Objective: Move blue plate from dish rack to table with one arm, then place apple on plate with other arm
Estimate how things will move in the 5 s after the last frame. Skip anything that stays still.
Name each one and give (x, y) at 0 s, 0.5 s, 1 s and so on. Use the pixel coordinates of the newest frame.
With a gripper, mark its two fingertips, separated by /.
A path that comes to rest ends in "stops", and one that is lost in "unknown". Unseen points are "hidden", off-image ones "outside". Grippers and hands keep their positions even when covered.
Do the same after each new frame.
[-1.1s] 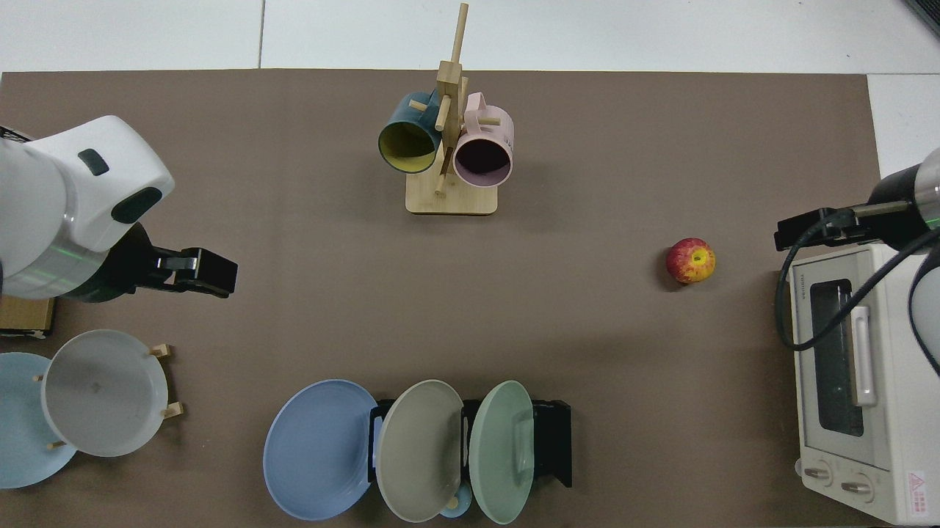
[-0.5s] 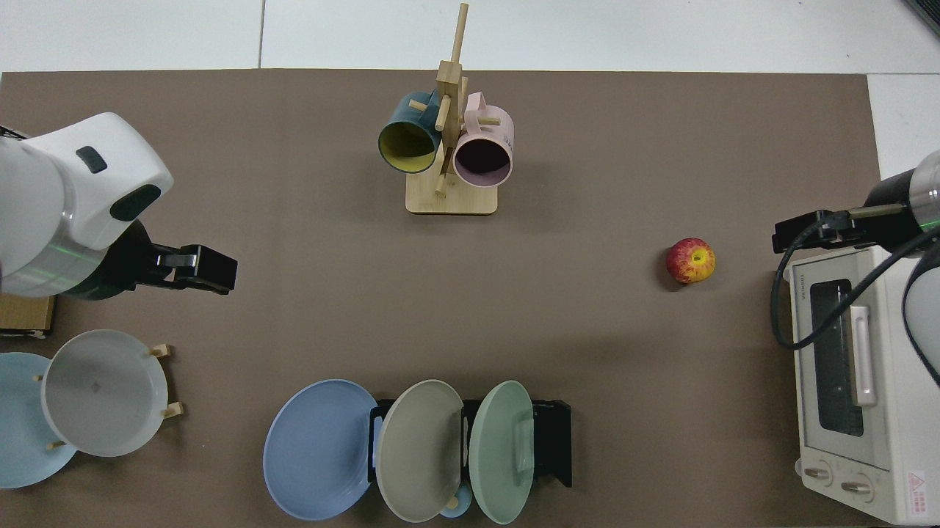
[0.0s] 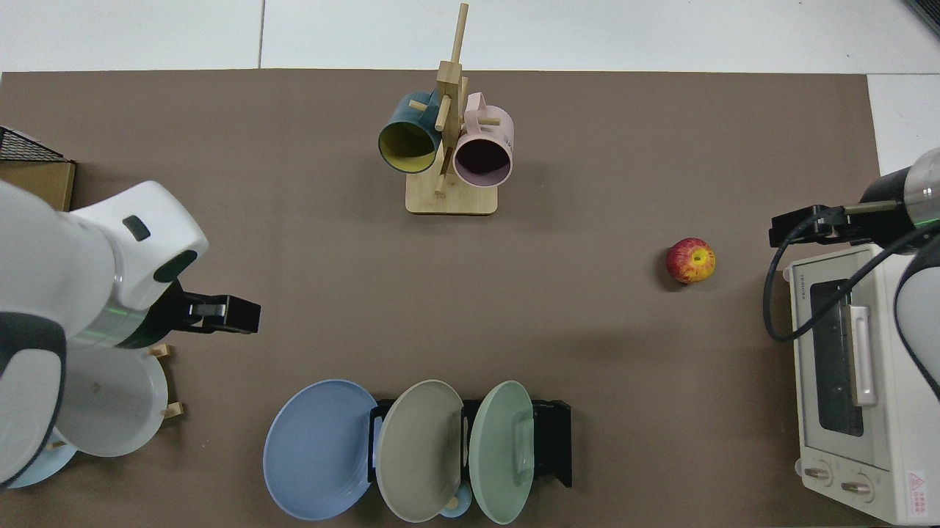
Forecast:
blue plate: (320, 449) (320, 449) (320, 449) (320, 447) (304, 421) (301, 354) (343, 294) (391, 287) (416, 292) stops
red and yellow apple: (690, 261) (690, 261) (690, 261) (690, 261) (689, 257) (703, 245) (743, 240) (775, 250) (748, 256) (663, 258) (543, 276)
robot's left gripper: (245, 324)/(165, 321) (281, 395)/(215, 390) (306, 440)/(247, 435) (307, 444)/(280, 441) (272, 421)/(263, 419) (253, 353)/(243, 351) (305, 287)/(298, 288) (359, 290)/(351, 291) (373, 294)/(338, 298) (288, 288)/(222, 279) (209, 273)/(123, 258)
robot's right gripper: (848, 237)/(775, 239) (799, 219)/(733, 220) (746, 238)/(689, 238) (719, 257)/(668, 257) (700, 266)/(662, 269) (711, 250)/(671, 252) (754, 248)/(708, 252) (803, 262)/(750, 266) (776, 270)/(725, 275) (683, 268)/(635, 272) (559, 286)/(513, 288)

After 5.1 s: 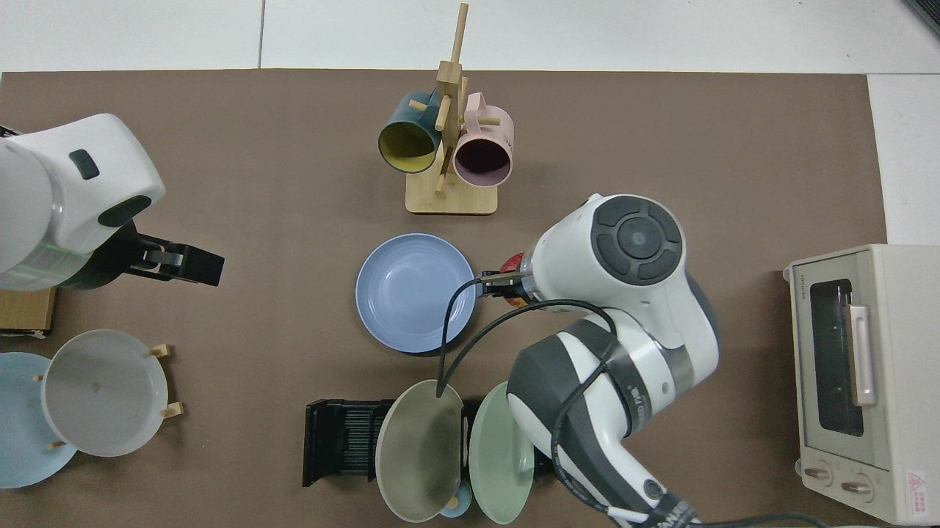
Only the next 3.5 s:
red and yellow apple: (526, 279) (443, 281) (416, 285) (407, 292) stops
robot's left gripper: (209, 273)/(123, 259) (206, 274)/(120, 260) (139, 264)/(50, 260) (131, 264)/(42, 261) (134, 264)/(46, 261) (135, 264)/(47, 261) (155, 267)/(70, 259) (166, 268)/(82, 259)
robot's right gripper: (543, 289)/(497, 290) (462, 289)/(419, 294) (430, 289)/(390, 297) (434, 294)/(388, 305) (434, 291)/(378, 305) (543, 223)/(483, 236) (738, 196)/(676, 202) (819, 232)/(750, 236)

